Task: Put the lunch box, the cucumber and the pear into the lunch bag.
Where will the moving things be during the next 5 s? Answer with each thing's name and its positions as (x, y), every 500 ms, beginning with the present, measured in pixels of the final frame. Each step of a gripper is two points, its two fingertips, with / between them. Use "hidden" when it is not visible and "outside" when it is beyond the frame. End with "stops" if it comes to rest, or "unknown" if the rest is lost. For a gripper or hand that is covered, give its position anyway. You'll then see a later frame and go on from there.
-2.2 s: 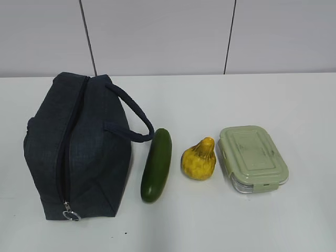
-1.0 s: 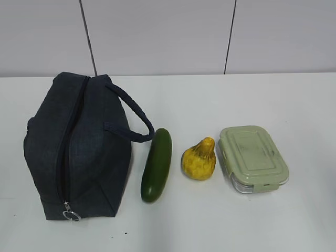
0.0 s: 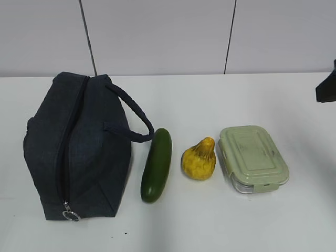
robot's right gripper: (318, 96)/outside (293, 88)/(308, 95) (281, 113)/(289, 122) (282, 136)/(290, 145) (288, 145)/(297, 152) (285, 135)/(300, 146) (275, 140)/(289, 151) (259, 148)/(272, 159) (256, 152)/(269, 161) (257, 151)/(266, 159) (257, 152)/(266, 158)

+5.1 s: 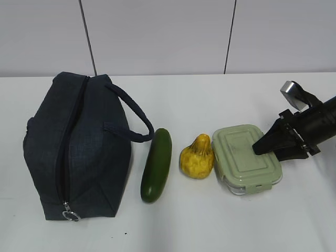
green-lidded lunch box: (247, 159) (247, 159) (247, 159) (247, 159) (247, 159) (247, 159) (247, 159) (247, 159) (246, 157) (244, 152) (242, 147)
robot's left gripper: outside outside outside outside outside outside/(7, 130) (28, 148)/(37, 146) (39, 146)/(39, 146) stops
robot's right gripper: (257, 152)/(266, 158) (257, 152)/(266, 158) (257, 151)/(265, 158) (257, 151)/(265, 158) (257, 151)/(265, 158) (257, 151)/(265, 158) (257, 151)/(265, 158) (257, 151)/(265, 158) (255, 148)/(264, 155) (253, 144)/(262, 151) (251, 138)/(260, 146)

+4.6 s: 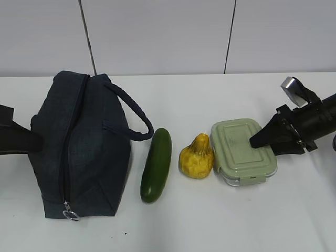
dark blue lunch bag: (82, 145) (82, 145) (82, 145) (83, 145) (83, 145) (87, 142) (97, 139) (103, 141) (104, 142) (107, 139) (108, 139)
green-lidded lunch box: (244, 152) (242, 145) (229, 117) (217, 88) (204, 59) (141, 42) (92, 39) (79, 50) (102, 75) (135, 118) (122, 114)
robot's left gripper: (40, 144)/(41, 144) (40, 144)/(41, 144) (40, 144)/(41, 144) (40, 144)/(41, 144) (43, 147)/(43, 147) (47, 139)/(47, 139) (62, 124)/(62, 124) (78, 128)/(78, 128) (76, 131)/(76, 131) stops
robot's right gripper: (253, 143)/(261, 151) (251, 138)/(260, 146) (252, 117)/(260, 125) (251, 87)/(258, 97) (218, 54)/(225, 66) (154, 31)/(162, 47) (113, 25)/(122, 44) (100, 43)/(109, 61) (121, 67)/(129, 81) (149, 107)/(159, 115) (132, 104)/(145, 110)

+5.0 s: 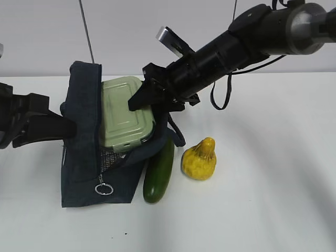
dark blue lunch bag: (108, 139) (103, 141) stops
green-lidded lunch box: (122, 114) (106, 120) (98, 126) (101, 134) (102, 142) (103, 146) stops
robot's left gripper: (75, 130)/(75, 130) (75, 130)/(75, 129) (75, 129)/(75, 129) (77, 132)/(77, 132) (78, 135)/(78, 135) stops
robot's right gripper: (132, 104)/(145, 110) (114, 110)/(128, 114) (99, 113)/(115, 117) (109, 129)/(124, 132) (103, 131)/(125, 135) (130, 93)/(149, 89) (180, 59)/(199, 50) (209, 121)/(227, 111) (201, 146)/(218, 134) (196, 151)/(212, 139) (197, 154)/(207, 146)

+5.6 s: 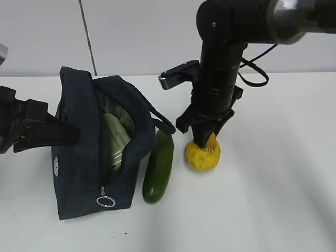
yellow pear: (203, 151) (180, 93) (133, 78) (117, 98) (109, 105) (105, 112) (101, 119) stops
robot's right gripper: (199, 145)/(208, 139) (180, 82)/(190, 78) (139, 64)/(150, 63) (115, 90)/(125, 90) (100, 83)/(117, 85) (112, 73)/(129, 72) (146, 59)/(163, 55) (159, 35)/(180, 33) (204, 103)/(225, 99) (185, 142)/(206, 145) (164, 161)/(182, 163)

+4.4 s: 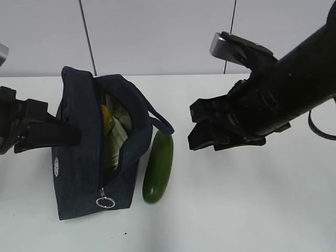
green cucumber: (159, 166) (159, 166) (159, 166) (159, 166) (159, 166) (165, 169) (174, 170) (179, 169) (184, 169) (193, 169) (214, 148)
robot's right gripper: (190, 143)/(211, 144) (169, 159)/(187, 163) (148, 146)/(173, 148) (147, 152)/(175, 154) (152, 164)/(179, 164) (156, 168)/(181, 166) (168, 179)/(192, 173) (182, 185)/(202, 177) (184, 188)/(203, 180) (190, 192)/(206, 184) (218, 168)/(233, 157)

